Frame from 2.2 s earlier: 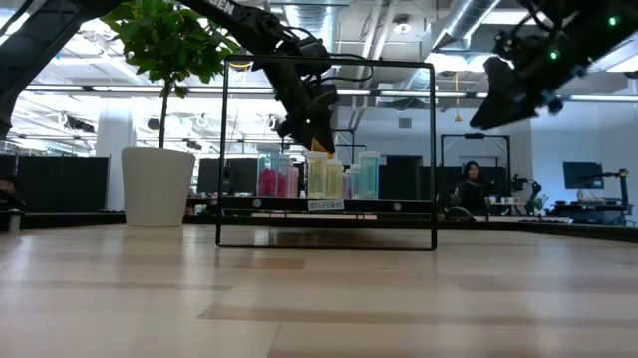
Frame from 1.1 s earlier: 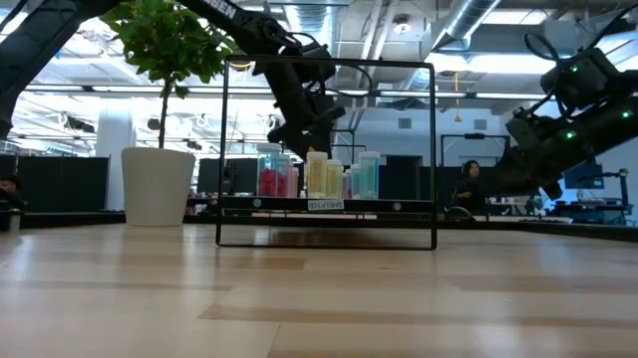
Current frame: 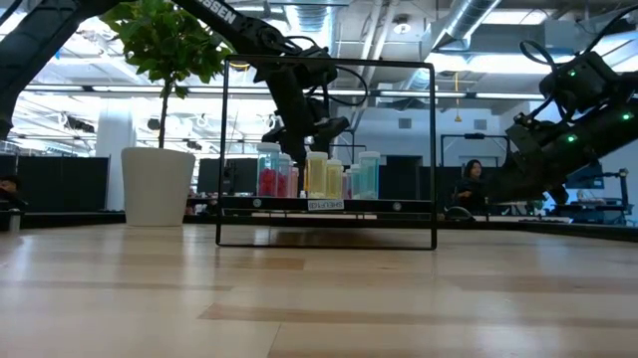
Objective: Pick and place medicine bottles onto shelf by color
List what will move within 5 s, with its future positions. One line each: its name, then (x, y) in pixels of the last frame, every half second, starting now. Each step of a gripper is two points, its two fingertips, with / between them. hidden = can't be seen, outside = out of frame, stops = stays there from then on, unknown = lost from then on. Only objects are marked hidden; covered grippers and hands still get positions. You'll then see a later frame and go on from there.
robot's left gripper: (313, 171)/(327, 170) (313, 167)/(327, 166) (312, 174)/(327, 174) (314, 178)/(329, 178) (315, 181)/(331, 180) (315, 180)/(334, 179) (312, 149)/(331, 147) (313, 65)/(330, 58) (286, 82)/(297, 65) (246, 96)/(252, 75) (220, 111)/(225, 92)

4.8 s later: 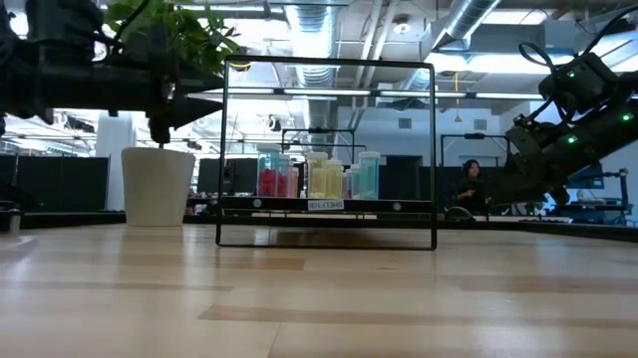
robot's left gripper: (226, 104)/(231, 84) (217, 119)/(224, 100) (213, 122)/(222, 104) (202, 134)/(208, 115) (179, 138)/(184, 120) (174, 104)/(176, 82) stops
robot's right gripper: (481, 201)/(490, 209) (481, 201)/(490, 209) (481, 201)/(490, 209) (481, 201)/(490, 209) (481, 201)/(490, 209) (481, 201)/(490, 209) (481, 201)/(490, 209) (481, 175)/(488, 184) (483, 139)/(489, 150) (491, 125)/(497, 136) (492, 126)/(499, 137)

